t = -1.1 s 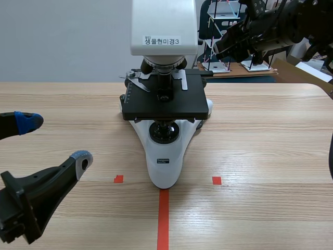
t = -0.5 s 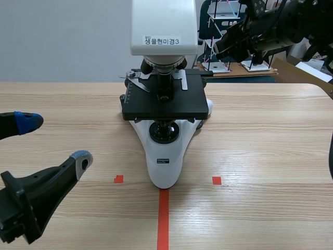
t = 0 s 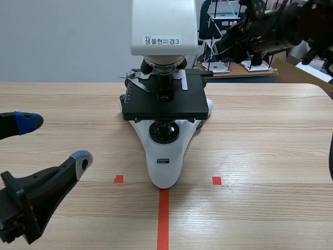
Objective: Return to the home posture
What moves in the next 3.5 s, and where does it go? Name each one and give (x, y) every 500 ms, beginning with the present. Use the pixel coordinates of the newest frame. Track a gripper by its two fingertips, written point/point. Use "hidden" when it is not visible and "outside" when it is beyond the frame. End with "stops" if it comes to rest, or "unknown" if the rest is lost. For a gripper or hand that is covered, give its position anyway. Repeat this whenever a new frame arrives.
right gripper: (221, 44)/(214, 48) (254, 51)/(244, 55) (286, 98)/(252, 114) (280, 127)/(240, 159) (279, 124)/(238, 157) (279, 124)/(238, 157) (279, 124)/(238, 157) (278, 128)/(238, 160)

